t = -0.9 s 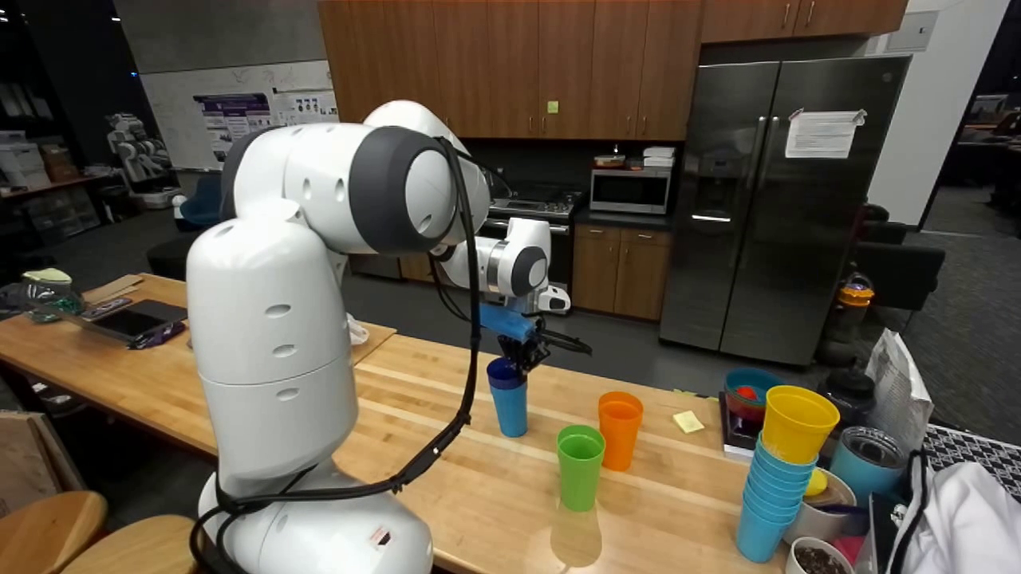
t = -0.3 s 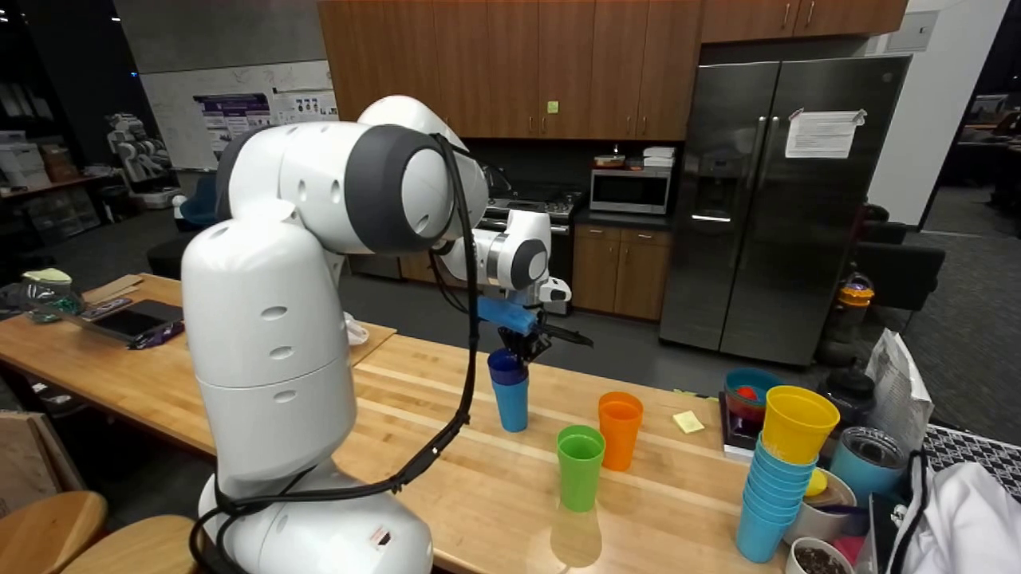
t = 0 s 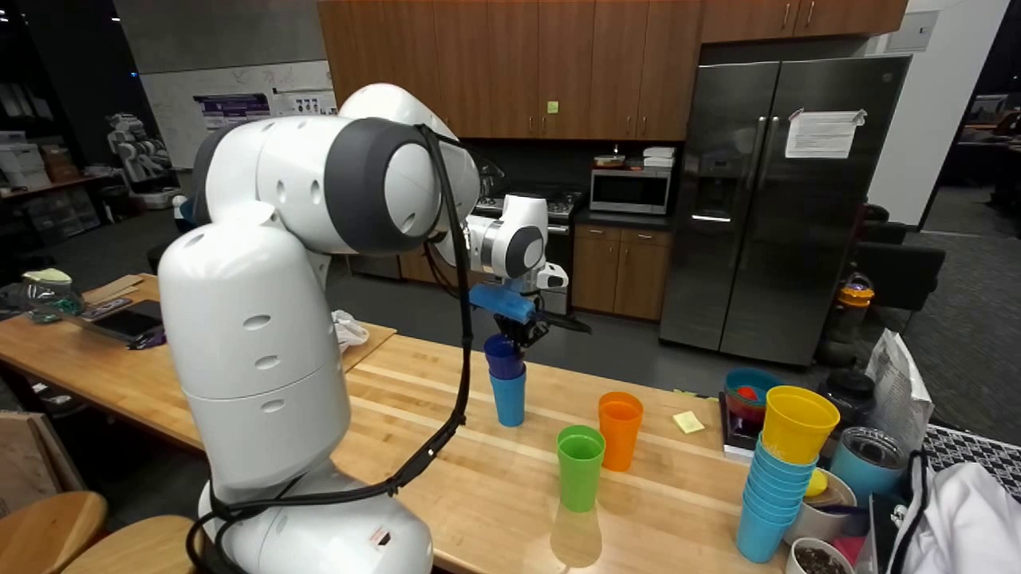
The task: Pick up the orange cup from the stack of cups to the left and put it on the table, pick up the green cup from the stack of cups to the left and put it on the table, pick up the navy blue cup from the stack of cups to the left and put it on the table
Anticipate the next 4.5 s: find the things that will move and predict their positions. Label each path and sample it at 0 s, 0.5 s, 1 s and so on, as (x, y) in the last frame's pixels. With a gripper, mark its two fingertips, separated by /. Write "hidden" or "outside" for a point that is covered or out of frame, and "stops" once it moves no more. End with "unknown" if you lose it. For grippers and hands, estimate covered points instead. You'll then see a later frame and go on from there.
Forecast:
navy blue cup: (506, 367) (500, 339) (493, 327) (486, 356) (478, 385) (473, 410) (479, 418) (485, 427) stops
gripper: (519, 358)/(518, 357) (514, 329)/(513, 328) (508, 319)/(506, 318) (480, 321)/(478, 321) (482, 367)/(481, 366) (489, 404)/(488, 404) (495, 418)/(493, 418) (506, 420)/(503, 418) (515, 418)/(496, 409) (518, 377)/(483, 363)

